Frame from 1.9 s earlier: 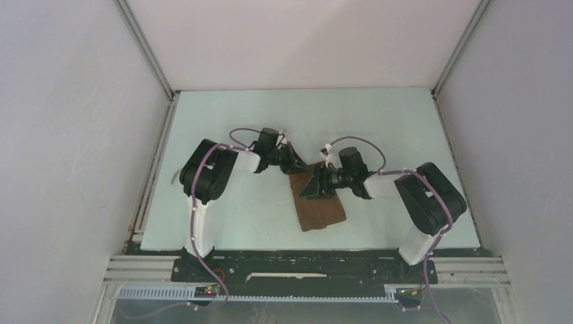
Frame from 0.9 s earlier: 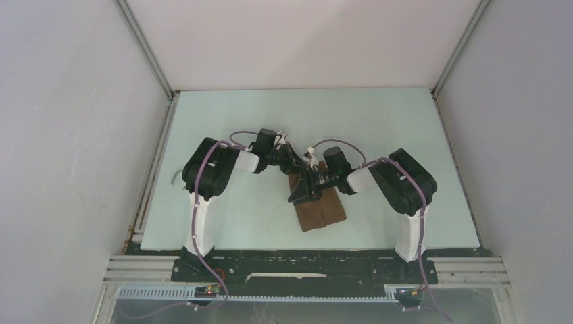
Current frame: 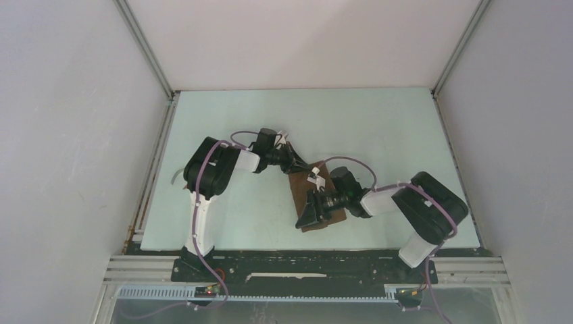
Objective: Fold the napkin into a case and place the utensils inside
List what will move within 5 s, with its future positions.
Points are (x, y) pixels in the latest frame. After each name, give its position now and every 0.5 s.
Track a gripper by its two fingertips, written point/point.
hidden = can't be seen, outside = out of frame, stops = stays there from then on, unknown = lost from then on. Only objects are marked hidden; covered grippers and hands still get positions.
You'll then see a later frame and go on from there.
brown cloth napkin: (316, 196) (316, 196) (316, 196) (316, 196) (314, 196) (309, 196) (304, 202) (304, 202) (303, 202) stops
robot's left gripper: (311, 168)/(311, 168) (310, 168)/(310, 168) (307, 160)/(311, 157) (321, 171)/(321, 171) (309, 169)/(309, 169) (303, 169)/(304, 169) (307, 201)/(323, 207) (323, 226)/(336, 234) (322, 228)/(331, 234) (320, 229)/(320, 229) (315, 222)/(315, 222)
robot's right gripper: (296, 226)/(301, 226) (300, 228)/(307, 228) (337, 195)/(346, 200) (339, 203)/(348, 208) (336, 205)/(344, 209) (336, 210)/(337, 210) (331, 208)/(340, 215) (358, 200)/(369, 210) (359, 204)/(371, 214) (354, 197)/(368, 209) (323, 189)/(332, 199)

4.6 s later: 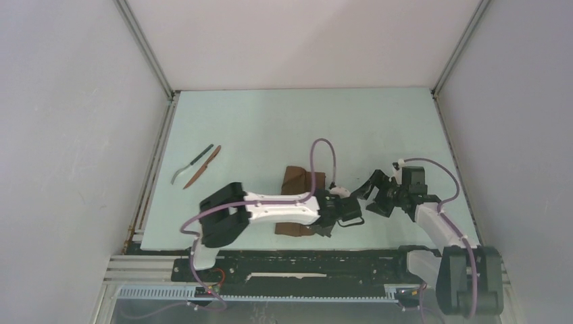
brown cloth napkin: (301, 201) (301, 200) (303, 200) (308, 198) (308, 196) (302, 197) (292, 199) (287, 197) (285, 198) stops
robot's left gripper: (317, 229)/(317, 229) (316, 222)/(316, 222) (319, 223)/(319, 223) (327, 217)/(327, 217) (318, 219)/(318, 219) (310, 220)/(310, 220) (300, 224)/(300, 224) (279, 206)/(290, 207) (263, 205)/(268, 202) (272, 196)/(272, 195) (271, 196)/(272, 196)
robot's right gripper: (352, 195)/(365, 207) (322, 187)/(330, 197) (322, 184)/(324, 187) (326, 173)/(326, 173) (320, 173)/(320, 173) (304, 175)/(304, 175) (292, 178)/(292, 178) (287, 174)/(287, 174) (282, 177)/(282, 177) (276, 183)/(276, 183) (268, 185)/(268, 185)

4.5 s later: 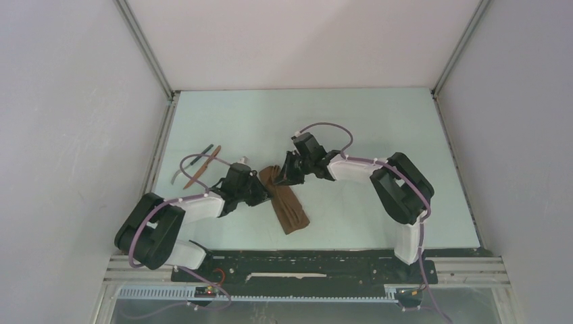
robot's left gripper: (272, 196)/(272, 195) (271, 196)/(271, 196) (259, 185)/(270, 180) (261, 177)/(271, 174) (266, 176)/(269, 175) (262, 174)/(262, 174) (264, 172)/(264, 172) (264, 172)/(264, 172) (263, 171)/(263, 171) (251, 175)/(258, 170) (255, 180)/(259, 179)
robot's right gripper: (275, 183)/(275, 183) (268, 185)/(268, 185) (270, 189)/(270, 189) (269, 189)/(269, 189) (269, 188)/(269, 188) (268, 184)/(273, 184) (266, 180)/(274, 177) (262, 179)/(271, 176) (264, 176)/(265, 176) stops

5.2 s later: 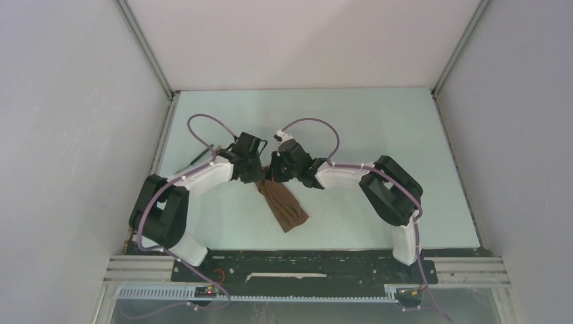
robot's left gripper: (256, 179)/(262, 178) (258, 182)/(259, 182) (257, 180)/(257, 180) (259, 179)/(259, 179) (255, 181)/(255, 181) (254, 181)/(254, 181) (254, 182)/(254, 182) (253, 183)/(253, 183) stops
robot's right gripper: (266, 177)/(266, 177) (266, 177)/(266, 177) (263, 181)/(263, 181) (263, 185)/(263, 185) (261, 187)/(263, 187) (260, 185)/(264, 184) (259, 184)/(259, 184) (254, 184)/(254, 184) (255, 185)/(260, 184) (254, 177)/(255, 177) (245, 184)/(245, 184)

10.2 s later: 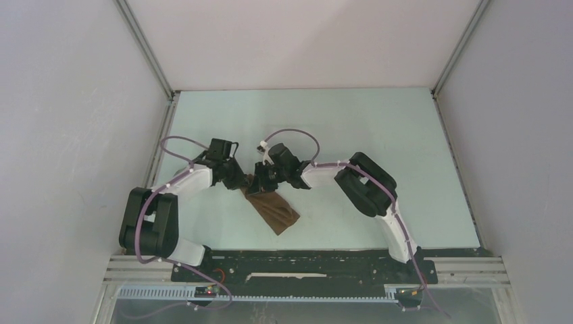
robot's left gripper: (247, 184)/(249, 183) (239, 186)/(249, 179) (252, 220)/(259, 214) (260, 219)/(262, 217) (261, 217)/(262, 216) (265, 216)/(265, 216) (266, 217)/(266, 217) (247, 210)/(249, 208) (257, 197)/(257, 197) stops
robot's right gripper: (248, 193)/(250, 193) (260, 189)/(270, 185) (276, 210)/(285, 199) (274, 216)/(282, 203) (276, 214)/(280, 206) (275, 213)/(275, 213) (268, 217)/(268, 217) (270, 217)/(270, 217) (270, 218)/(270, 218) (260, 211)/(269, 205) (261, 226)/(271, 218)

